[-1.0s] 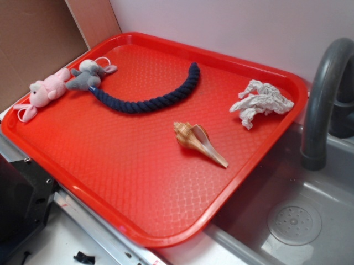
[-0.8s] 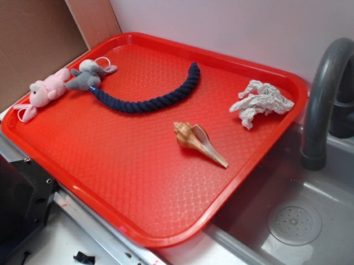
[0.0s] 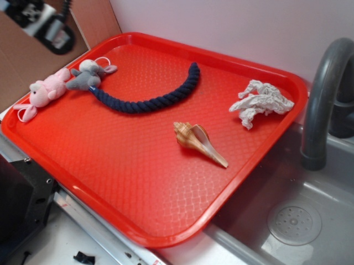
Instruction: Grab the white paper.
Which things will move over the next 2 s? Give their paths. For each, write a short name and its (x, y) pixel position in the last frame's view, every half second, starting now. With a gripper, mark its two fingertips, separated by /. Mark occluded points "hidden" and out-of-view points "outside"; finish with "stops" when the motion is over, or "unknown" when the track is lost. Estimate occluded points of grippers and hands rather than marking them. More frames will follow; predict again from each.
robot's right gripper: (42, 19)/(67, 37) (155, 45)/(176, 69) (232, 60)/(246, 84) (267, 88)/(276, 115) (271, 100)/(277, 119)

